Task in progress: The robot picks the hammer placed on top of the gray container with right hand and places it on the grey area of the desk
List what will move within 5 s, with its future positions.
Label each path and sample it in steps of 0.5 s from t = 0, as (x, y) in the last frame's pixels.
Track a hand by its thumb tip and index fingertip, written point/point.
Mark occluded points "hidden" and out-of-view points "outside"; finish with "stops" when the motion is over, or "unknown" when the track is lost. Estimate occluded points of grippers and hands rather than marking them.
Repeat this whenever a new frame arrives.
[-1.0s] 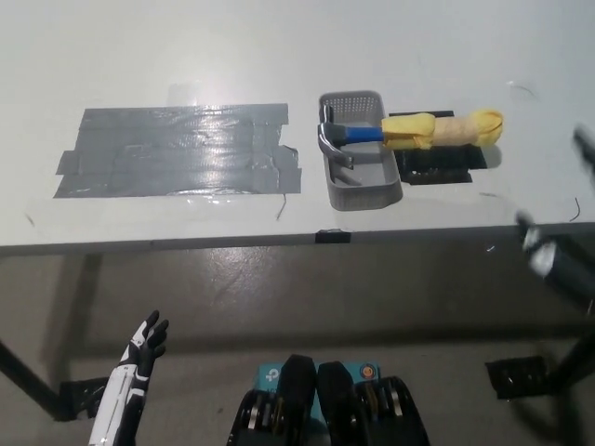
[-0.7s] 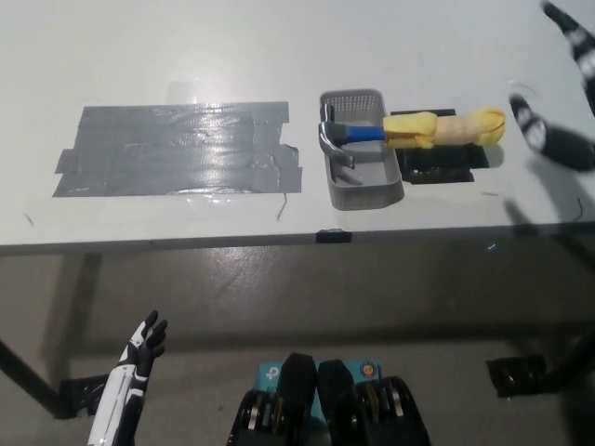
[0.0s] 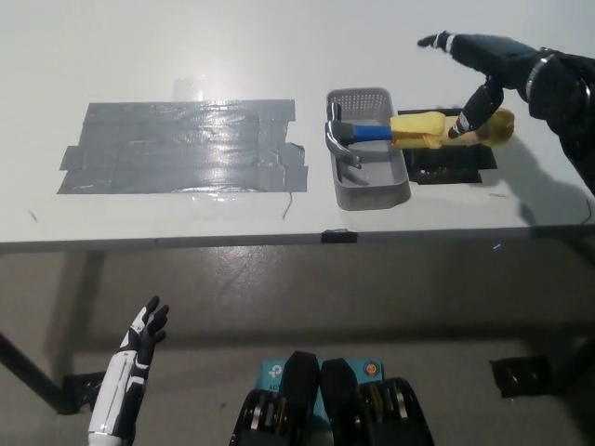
claw hammer with yellow-wrapped blue handle: (415, 131) (415, 131) (415, 131) (415, 131) (415, 131) (415, 131) (415, 130) (416, 124) (414, 89) (407, 18) (295, 20)
left robot hand: (146, 315)/(156, 297) (146, 314)/(156, 296) (146, 305)/(157, 286) (149, 303)/(160, 284) (151, 299)/(163, 280) (153, 296)/(165, 277) (155, 293)/(167, 274) (156, 287)/(168, 269) (158, 279)/(170, 261) (160, 274)/(172, 256) (167, 275)/(180, 256)
right robot hand: (452, 135)/(419, 44) (445, 139)/(413, 63) (433, 146)/(408, 73) (426, 170)/(404, 99) (425, 171)/(404, 102) (425, 172)/(405, 104) (428, 169)/(412, 112) (430, 155)/(422, 108) (427, 120)/(427, 75) (415, 47)/(424, 13) (310, 53)/(312, 1)

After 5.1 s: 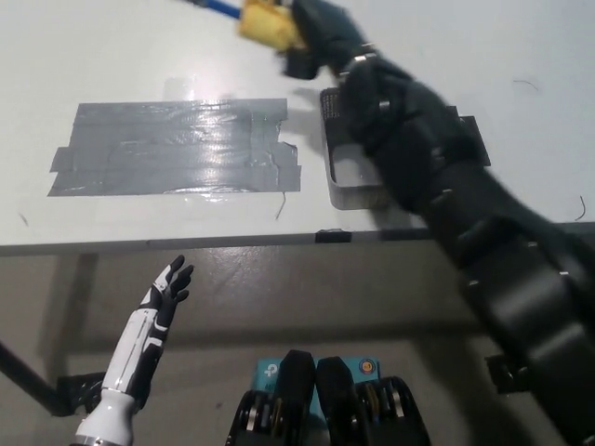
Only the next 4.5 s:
claw hammer with yellow-wrapped blue handle: (268, 24) (165, 72) (191, 125) (215, 167) (233, 167) (241, 162) stops
left robot hand: (169, 275)/(182, 256) (181, 276)/(194, 258) (190, 270)/(204, 251) (198, 265)/(212, 247) (202, 264)/(216, 245) (205, 257)/(219, 239) (204, 246)/(221, 225) (200, 234)/(221, 209) (195, 231)/(217, 205) (168, 266)/(183, 244)
right robot hand: (284, 58)/(284, 2) (189, 104)/(171, 50) (213, 153)/(196, 103) (233, 192)/(221, 145) (251, 191)/(237, 126) (240, 84)/(237, 44) (308, 10)/(325, 0) (441, 0)/(479, 0) (487, 141)/(535, 0) (434, 334)/(468, 238)

